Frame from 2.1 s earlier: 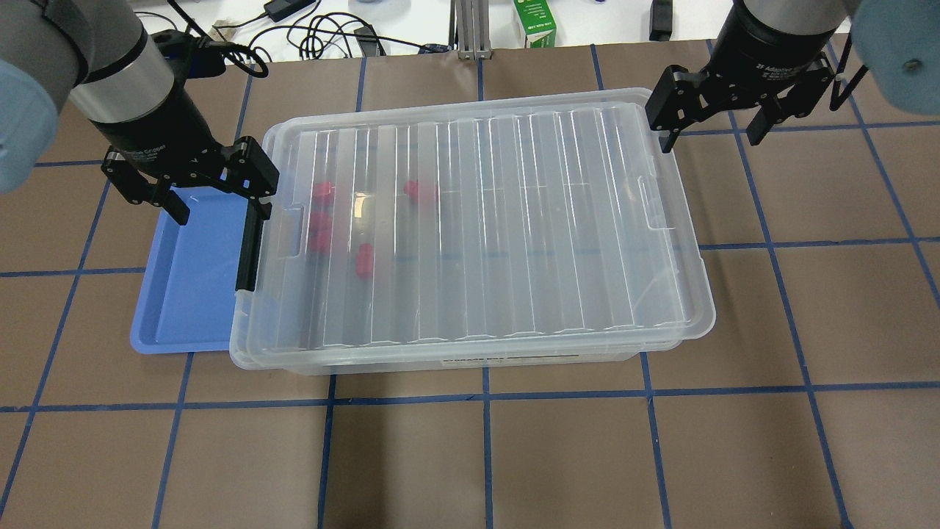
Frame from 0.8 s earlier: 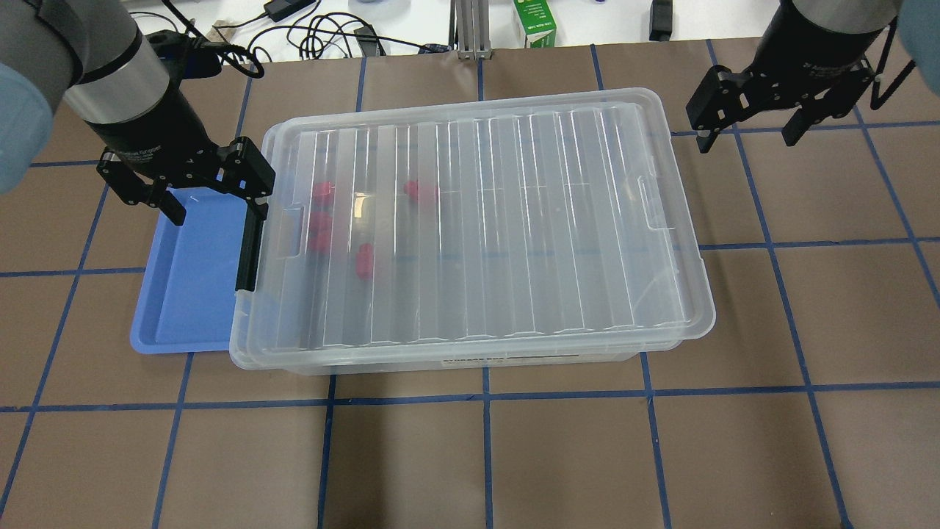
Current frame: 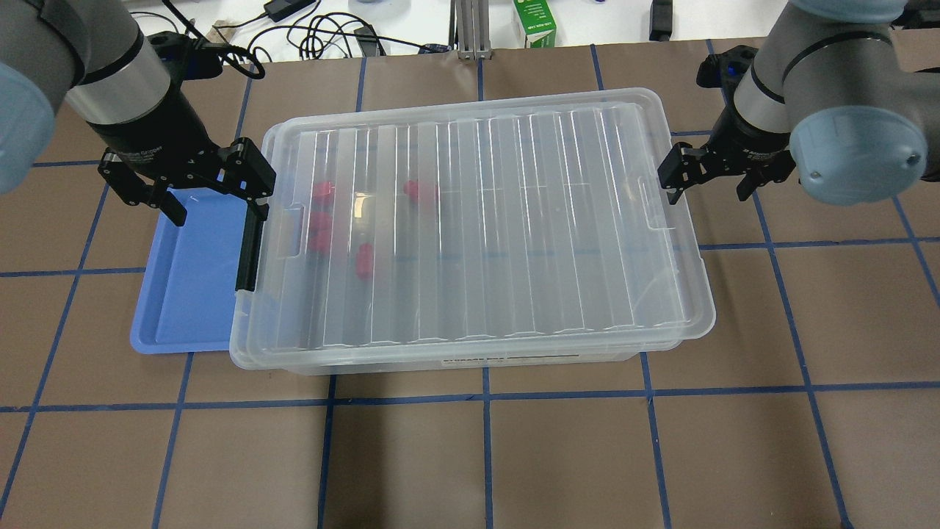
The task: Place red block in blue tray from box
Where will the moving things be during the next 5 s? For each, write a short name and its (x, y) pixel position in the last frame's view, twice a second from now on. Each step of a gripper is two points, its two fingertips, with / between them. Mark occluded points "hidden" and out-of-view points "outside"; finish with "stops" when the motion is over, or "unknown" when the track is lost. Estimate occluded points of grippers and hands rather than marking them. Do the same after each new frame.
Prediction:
clear plastic lid: (468, 223) (471, 223) (475, 223) (511, 220) (547, 218) (586, 217) (626, 217) (641, 219) stops
robot's left gripper: (189, 221)/(264, 215) (188, 220)/(263, 214) (189, 221)/(264, 215) (192, 221)/(266, 215) (191, 218)/(264, 214) (198, 211)/(270, 207) (220, 210)/(289, 204) (275, 211)/(331, 206) (297, 223)/(347, 218) (325, 245)/(371, 238) (342, 262)/(385, 255)
robot's right gripper: (674, 197)/(738, 195) (664, 198)/(725, 196) (671, 189)/(732, 186) (703, 185)/(767, 181) (738, 183)/(802, 180) (783, 185)/(849, 179) (832, 192)/(899, 184) (842, 192)/(909, 184) (845, 183)/(914, 174) (885, 155)/outside (905, 146)/outside

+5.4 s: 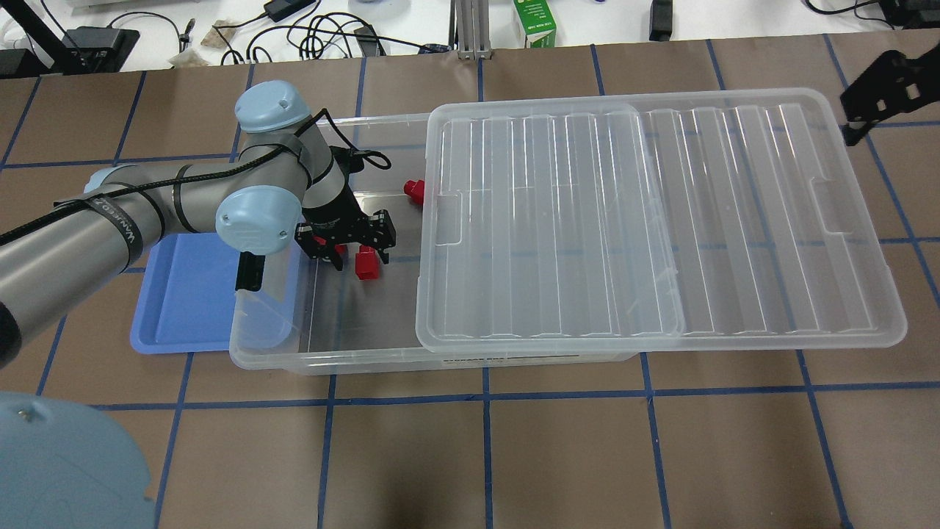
clear plastic lid: (643, 219) (643, 219) (643, 219) (643, 219) (643, 219) (643, 219) (643, 219) (643, 219) (643, 219) (643, 219) (623, 218)
red block: (366, 262) (363, 256) (360, 251) (346, 223) (296, 184) (216, 175) (169, 196) (192, 228) (206, 250) (211, 256) (214, 256)
robot's left gripper: (345, 268)/(387, 261) (350, 273)/(387, 267) (359, 265)/(378, 261) (348, 233)/(367, 230) (293, 188)/(314, 184) (197, 172)/(220, 168) (169, 207)/(189, 205) (203, 246)/(221, 245) (212, 263)/(229, 261) stops
robot's right gripper: (820, 133)/(912, 129) (692, 127)/(777, 126) (672, 127)/(755, 126) (671, 128)/(753, 126) (659, 128)/(740, 128) (663, 126)/(744, 126) (766, 111)/(847, 104) outside (928, 204)/outside (894, 215)/outside (854, 210)/(918, 206)

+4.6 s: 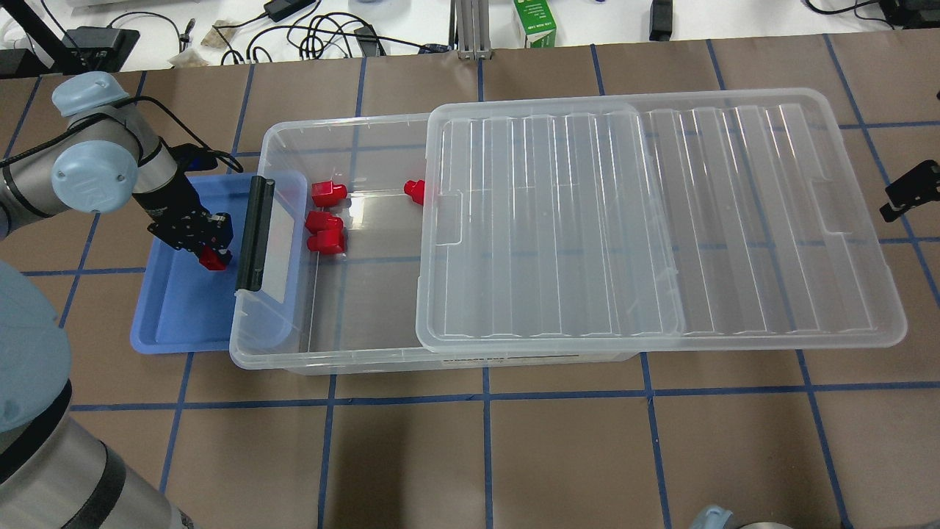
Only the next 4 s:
clear plastic lid: (643, 219) (621, 218) (588, 217) (553, 217) (516, 220) (480, 223) stops
robot's left gripper: (213, 264)/(230, 264) (215, 264)/(231, 264) (212, 261)/(233, 261) (190, 244)/(234, 244) (146, 199)/(199, 200) (155, 159)/(222, 157) (194, 171)/(268, 166) (193, 191)/(269, 186) (189, 196)/(265, 191)
robot's right gripper: (890, 214)/outside (851, 209)/(914, 205) (805, 207)/(868, 205) (751, 197)/(815, 196) (715, 193)/(778, 192) (696, 194)/(759, 192) (716, 154)/(785, 151) (745, 135)/(826, 134) (666, 140)/(750, 139)

